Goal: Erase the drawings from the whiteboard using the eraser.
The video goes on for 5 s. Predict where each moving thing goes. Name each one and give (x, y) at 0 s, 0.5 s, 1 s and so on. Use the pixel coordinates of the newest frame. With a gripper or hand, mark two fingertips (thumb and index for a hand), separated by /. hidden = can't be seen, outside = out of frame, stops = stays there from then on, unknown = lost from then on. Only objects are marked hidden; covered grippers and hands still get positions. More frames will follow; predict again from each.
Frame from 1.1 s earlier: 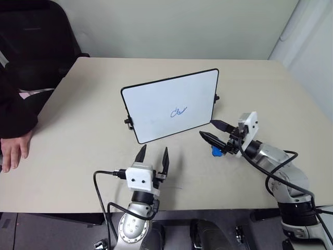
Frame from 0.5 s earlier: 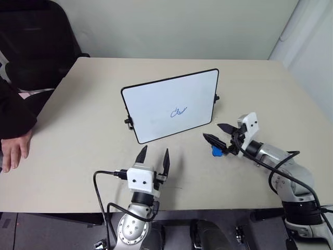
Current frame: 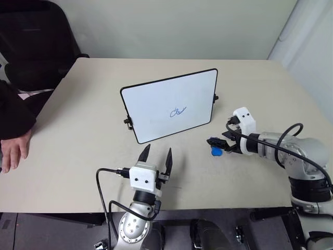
blue eraser: (216, 147) (216, 147) (213, 146) (204, 137) (186, 122) (166, 122) (175, 116) (184, 113) stops
left gripper: (150, 144)/(171, 147) (148, 144)/(169, 147) (146, 146)/(167, 149) (143, 147)/(164, 150) (140, 149)/(161, 151) stops
right gripper: (207, 140)/(222, 133) (203, 152)/(219, 143) (205, 150)/(216, 144) (200, 140)/(207, 136) (183, 125)/(190, 123) (162, 124)/(170, 122) (170, 119)/(178, 117) (180, 116)/(187, 113) stops
human hand: (24, 158)/(14, 168) (24, 158)/(14, 169) (23, 159)/(12, 169) (23, 159)/(12, 170) (23, 159)/(12, 169) (22, 159)/(12, 169) (24, 157)/(13, 168) (23, 158)/(12, 168) (16, 160)/(9, 170) (11, 160)/(7, 170) (5, 161)/(6, 170)

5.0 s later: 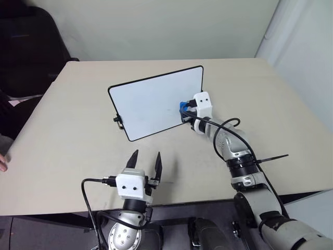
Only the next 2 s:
blue eraser: (184, 111) (160, 115) (167, 115) (192, 120) (205, 142)
right gripper: (181, 113)/(188, 110) (157, 118)/(164, 115) (164, 117)/(171, 115) (188, 122)/(196, 119) (202, 144)/(209, 141)

